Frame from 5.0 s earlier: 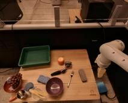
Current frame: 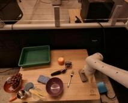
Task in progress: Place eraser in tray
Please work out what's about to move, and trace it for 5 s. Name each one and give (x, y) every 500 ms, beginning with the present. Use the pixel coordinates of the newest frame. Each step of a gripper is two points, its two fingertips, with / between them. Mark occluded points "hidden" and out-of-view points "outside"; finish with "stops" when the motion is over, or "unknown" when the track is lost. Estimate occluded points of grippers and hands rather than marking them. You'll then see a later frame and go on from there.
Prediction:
gray eraser: (83, 75) (82, 75) (82, 74) (81, 74) (80, 73) (80, 73) (79, 72) (79, 72) (78, 71) (78, 71) (77, 70)
robot's right gripper: (90, 81)/(81, 71) (90, 80)/(77, 74) (87, 82)/(75, 77) (89, 82)/(76, 77) (91, 82)/(78, 77) (90, 82)/(80, 78) (88, 81)/(84, 79) (86, 78)/(85, 77) (84, 76)/(83, 75) (83, 74)/(80, 73) (80, 71)/(78, 71)

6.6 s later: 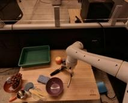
gray eraser: (67, 68) (67, 73) (67, 77) stops
robot's right gripper: (74, 70)/(63, 68) (73, 68)/(64, 66) (72, 65)/(67, 65) (75, 70)/(63, 69) (75, 71)/(62, 74) (76, 74)/(62, 73) (74, 78)/(61, 73) (74, 79)/(61, 73) (75, 79)/(63, 73) (75, 79)/(63, 73) (75, 79)/(63, 74)

